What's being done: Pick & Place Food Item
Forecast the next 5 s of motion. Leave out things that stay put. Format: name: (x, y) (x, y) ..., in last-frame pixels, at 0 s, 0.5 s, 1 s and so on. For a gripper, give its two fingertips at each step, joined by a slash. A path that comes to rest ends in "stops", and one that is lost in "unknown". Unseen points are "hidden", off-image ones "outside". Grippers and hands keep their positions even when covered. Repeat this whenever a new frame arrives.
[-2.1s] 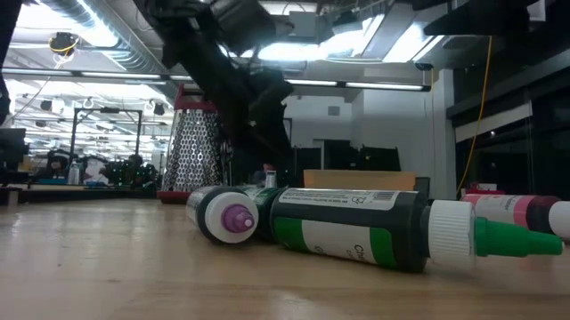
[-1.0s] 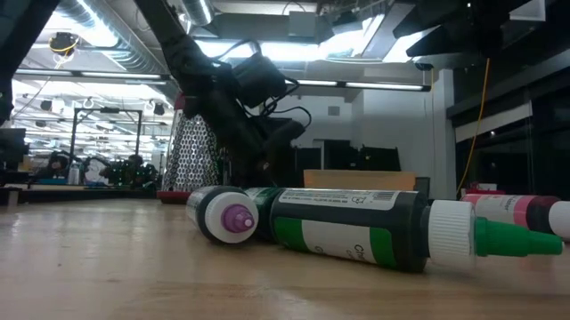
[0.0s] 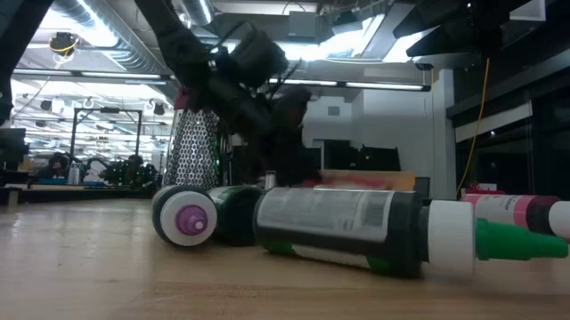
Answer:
red snack packet: (343, 190) (357, 138) (363, 86) (361, 123) hidden hidden hidden hidden hidden hidden hidden
purple-capped food coloring bottle: (184, 215) (184, 215) (184, 215) (184, 215) (184, 215) (184, 215) (184, 215) (184, 215) (184, 215) (170, 178) (152, 132)
robot's left gripper: (320, 179)/(320, 179) (340, 95)/(340, 95) (343, 60)/(343, 60) (345, 93)/(345, 93) (343, 117)/(344, 116) (352, 98)/(358, 87) (338, 70)/(338, 57) (248, 87)/(222, 69) (191, 144)/(138, 145) (199, 188)/(145, 203) (172, 243)/(130, 259)

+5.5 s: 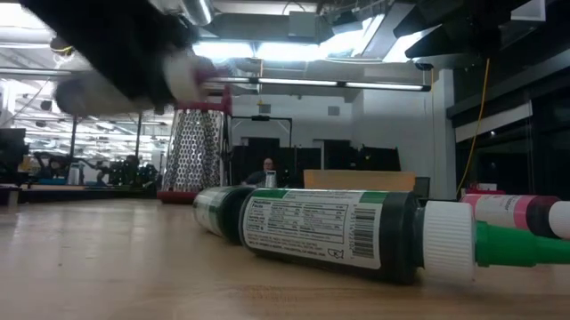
dark bottle with green-white label: (228, 215) (225, 215) (222, 215) (220, 215) (220, 215) (220, 215) (220, 215) (220, 215) (220, 215) (220, 215) (196, 216)
robot's left gripper: (161, 108)/(143, 102) outside outside outside (26, 35)/outside outside (231, 47)/(217, 29) (277, 111)/(267, 103) (289, 126)/(282, 123) (306, 186)/(298, 190) (315, 231)/(309, 239)
robot's right gripper: (395, 30)/(407, 50) (395, 31)/(406, 51) (391, 36)/(403, 55) (383, 24)/(397, 45) outside/(380, 15) outside outside outside outside outside outside

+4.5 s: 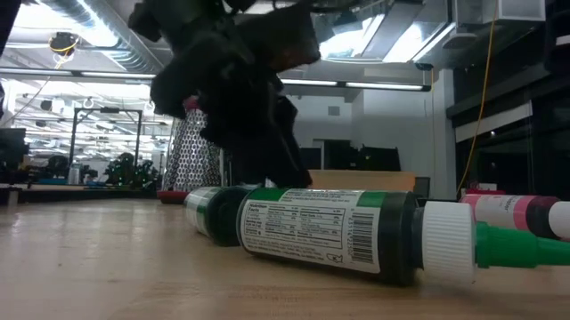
dark bottle with green-white label: (220, 215) (196, 216) (196, 216) (196, 216) (196, 216) (196, 216) (196, 216) (196, 216) (180, 213) (161, 106) hidden
robot's left gripper: (306, 186)/(298, 190) (315, 231)/(309, 239) (224, 84)/(211, 73) outside outside outside (143, 62)/(111, 51) (202, 171)/(160, 185) (191, 218)/(147, 234) (167, 153)/(141, 154) outside

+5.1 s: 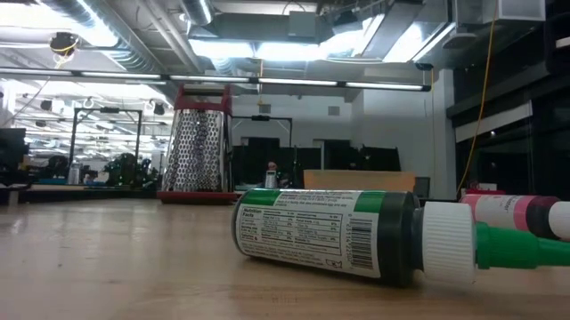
robot's left gripper: outside outside outside outside (166, 43)/(144, 9) (249, 152)/(223, 150) (315, 163)/(294, 168) (318, 183)/(296, 189) (313, 197)/(294, 204) (311, 230)/(289, 242) (312, 240)/(301, 247)

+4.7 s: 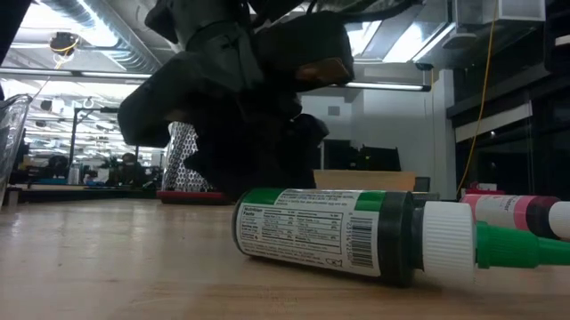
green-capped food coloring bottle: (382, 237) (382, 237) (382, 237) (382, 237) (382, 237) (382, 237) (382, 237) (382, 237) (382, 237) (382, 237) (388, 219)
robot's left gripper: (311, 247)/(289, 262) (299, 225)/(288, 231) (185, 41)/(166, 25) outside outside outside (25, 9)/outside (253, 72)/(225, 47) (330, 172)/(302, 169) (296, 225)/(263, 232) (279, 252)/(252, 262)

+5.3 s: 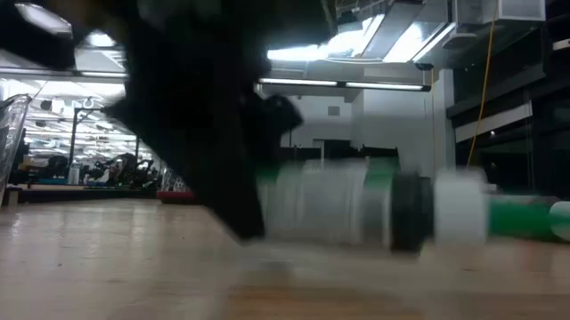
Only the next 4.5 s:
green-capped food coloring bottle: (392, 208) (203, 25) (7, 16) hidden hidden hidden hidden hidden hidden hidden
robot's left gripper: (277, 233)/(252, 238) (145, 30)/(118, 10) outside outside outside (97, 45)/(62, 29) (306, 144)/(295, 152) (434, 154)/(425, 173) (491, 162)/(481, 184) (495, 180)/(478, 203)

